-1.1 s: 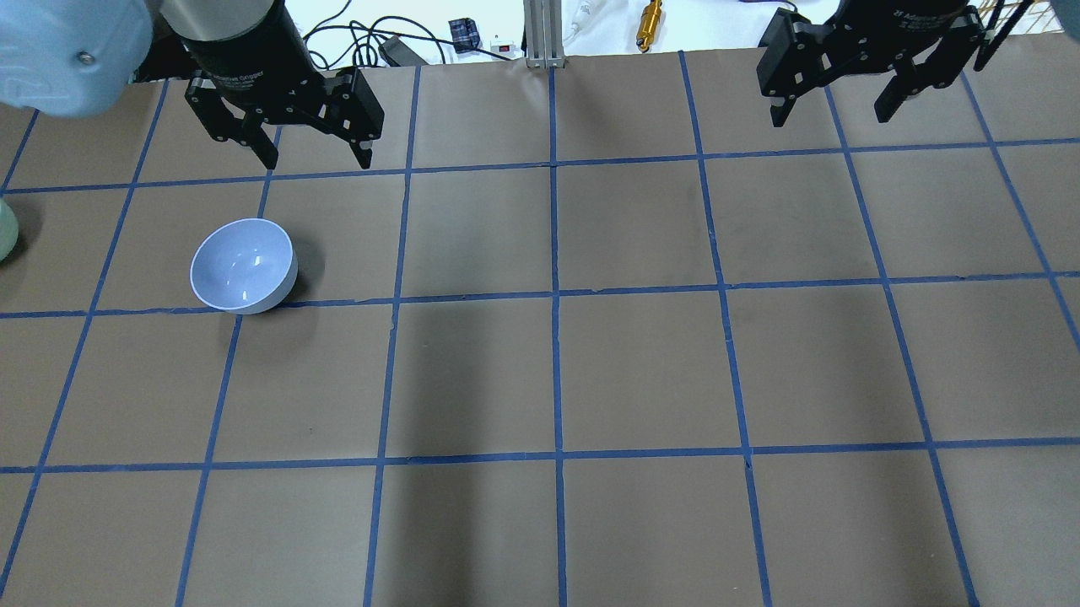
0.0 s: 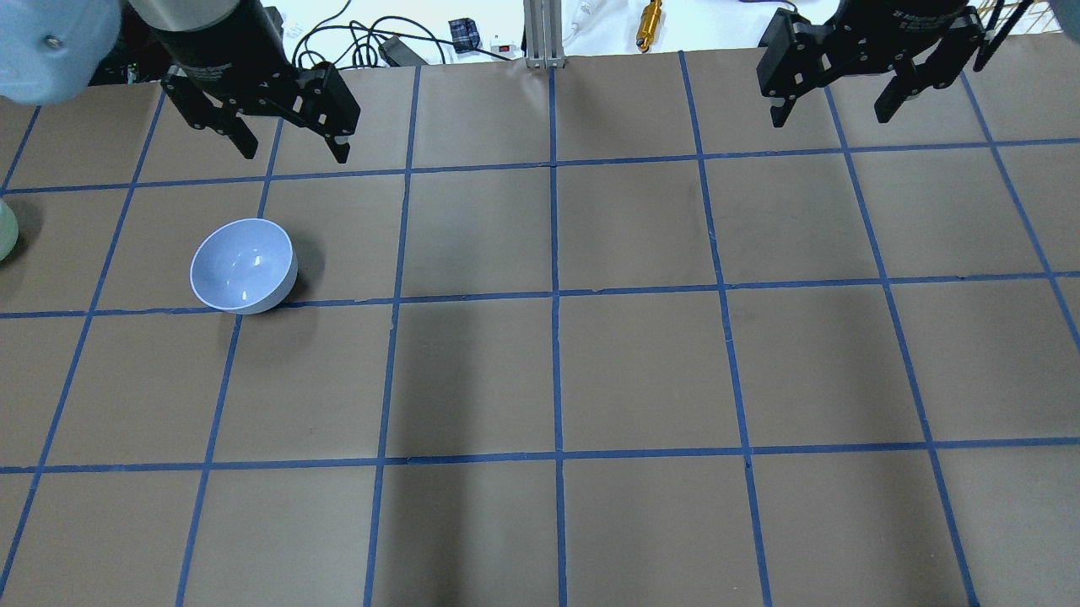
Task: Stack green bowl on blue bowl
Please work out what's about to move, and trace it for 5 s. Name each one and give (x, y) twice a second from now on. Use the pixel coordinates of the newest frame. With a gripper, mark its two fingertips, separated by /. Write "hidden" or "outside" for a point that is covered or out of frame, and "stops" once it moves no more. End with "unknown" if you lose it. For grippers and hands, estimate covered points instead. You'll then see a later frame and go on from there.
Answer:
green bowl: (2, 231) (2, 231) (2, 231) (2, 231) (2, 231) hidden hidden (7, 189) (73, 201) (171, 219) (220, 227)
robot's left gripper: (225, 147)/(308, 153) (71, 144)/(134, 167) outside outside outside outside outside outside (26, 233)/(26, 236) (153, 265)/(154, 268) (214, 278)/(215, 281)

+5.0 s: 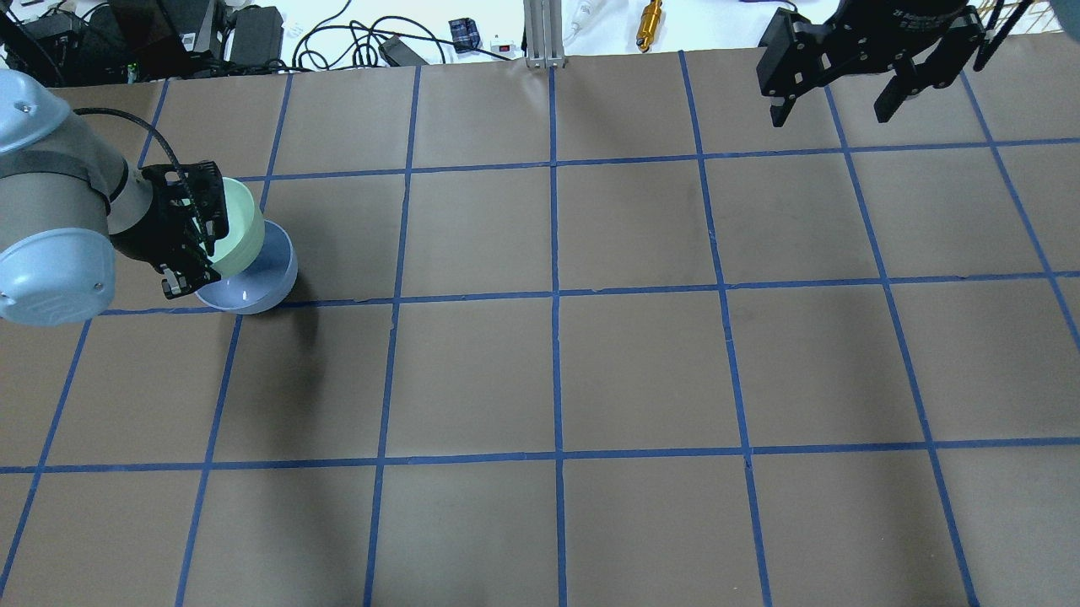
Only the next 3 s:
green bowl: (221, 228) (240, 259) stops
robot's left gripper: (215, 278)/(215, 281) (215, 268)/(219, 297) (177, 218)/(192, 278) (170, 186)/(210, 238) (227, 190)/(302, 210) (269, 188)/(356, 184) (272, 187)/(359, 181)

